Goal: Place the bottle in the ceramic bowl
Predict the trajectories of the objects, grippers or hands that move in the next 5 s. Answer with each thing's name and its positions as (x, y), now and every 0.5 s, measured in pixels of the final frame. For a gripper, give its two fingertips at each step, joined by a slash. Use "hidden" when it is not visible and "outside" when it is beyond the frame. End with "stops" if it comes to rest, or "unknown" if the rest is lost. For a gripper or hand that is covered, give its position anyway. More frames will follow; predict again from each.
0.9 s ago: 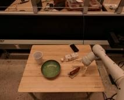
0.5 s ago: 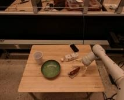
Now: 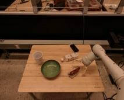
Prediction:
clear plastic bottle with white label: (70, 57) (70, 57) (70, 57) (70, 57) (70, 57) (70, 57) (70, 58) (68, 57) (66, 56) (60, 59) (56, 61)
robot's right gripper: (81, 72)/(73, 63) (81, 72)/(73, 63) (80, 68)/(72, 58) (79, 58)/(71, 48) (81, 55)/(74, 45) (78, 58)/(72, 49) (74, 61)/(70, 55) (71, 57)/(70, 56) (68, 55)/(68, 54) (62, 57)/(62, 57) (58, 60)/(58, 59)

